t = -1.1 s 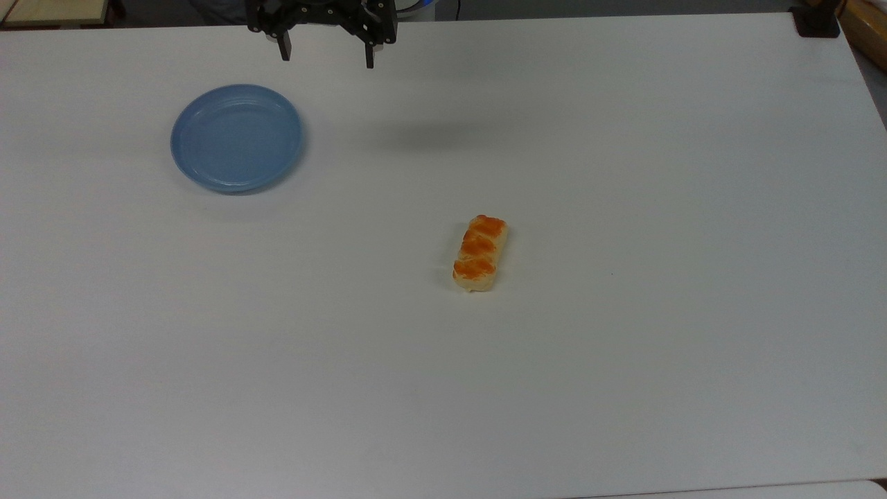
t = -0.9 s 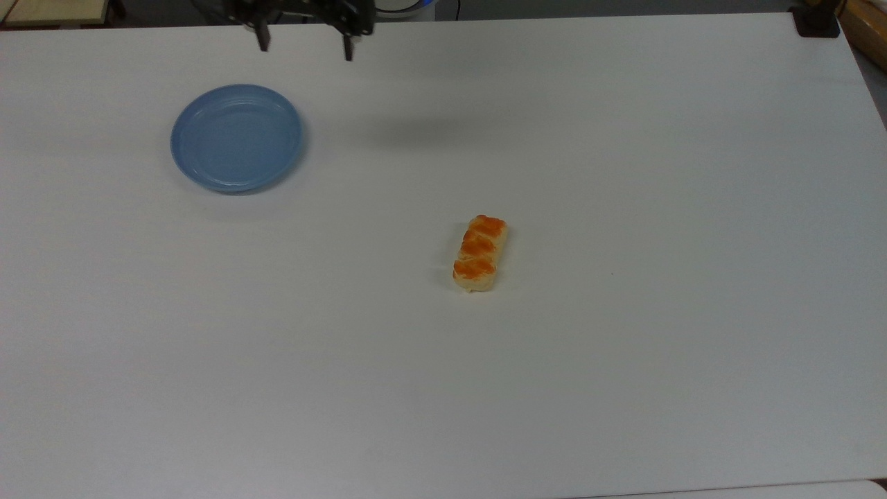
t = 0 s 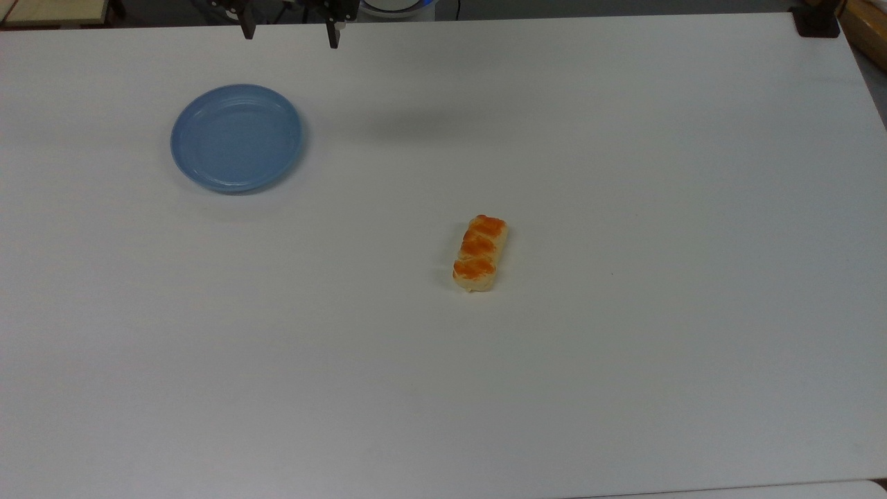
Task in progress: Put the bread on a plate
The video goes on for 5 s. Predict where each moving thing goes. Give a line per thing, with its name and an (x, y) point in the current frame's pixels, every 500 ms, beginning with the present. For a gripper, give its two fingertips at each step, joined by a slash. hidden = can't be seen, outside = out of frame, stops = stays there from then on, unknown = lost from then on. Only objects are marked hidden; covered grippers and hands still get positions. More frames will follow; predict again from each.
toasted bread roll: (480, 254) (480, 254) (480, 254) (480, 254) (480, 254) (480, 254) (480, 254) (478, 254) (481, 247) (424, 178) (310, 140)
gripper: (255, 37)/(332, 46) (259, 39)/(336, 47) (261, 40)/(338, 48) (314, 81)/(389, 84) (388, 147)/(458, 158) (434, 210)/(498, 221) (452, 239)/(510, 251) (469, 253)/(496, 259) (481, 254)/(491, 256) (426, 176)/(437, 178) (291, 119)/(302, 121)

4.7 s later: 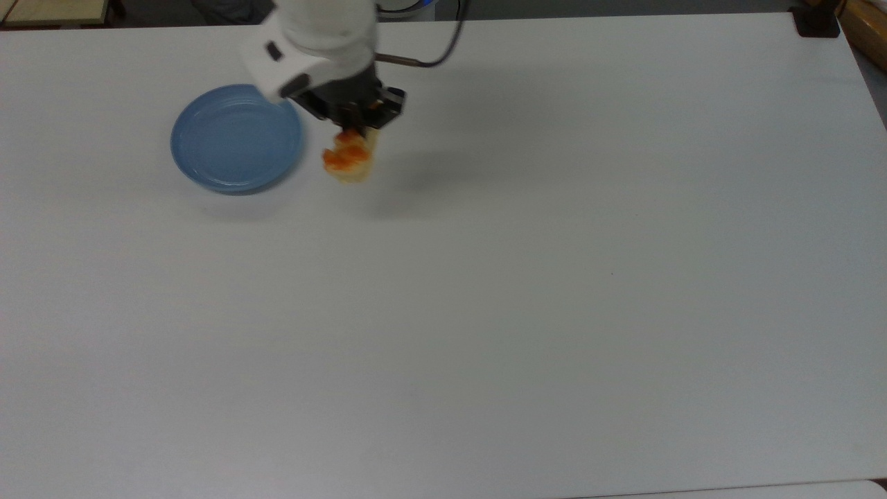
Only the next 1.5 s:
toasted bread roll: (353, 143) (268, 138) (239, 141) (237, 145)
gripper: (351, 138)/(363, 140) (251, 119)/(262, 121) (236, 141)/(243, 143) (220, 136)/(255, 145)

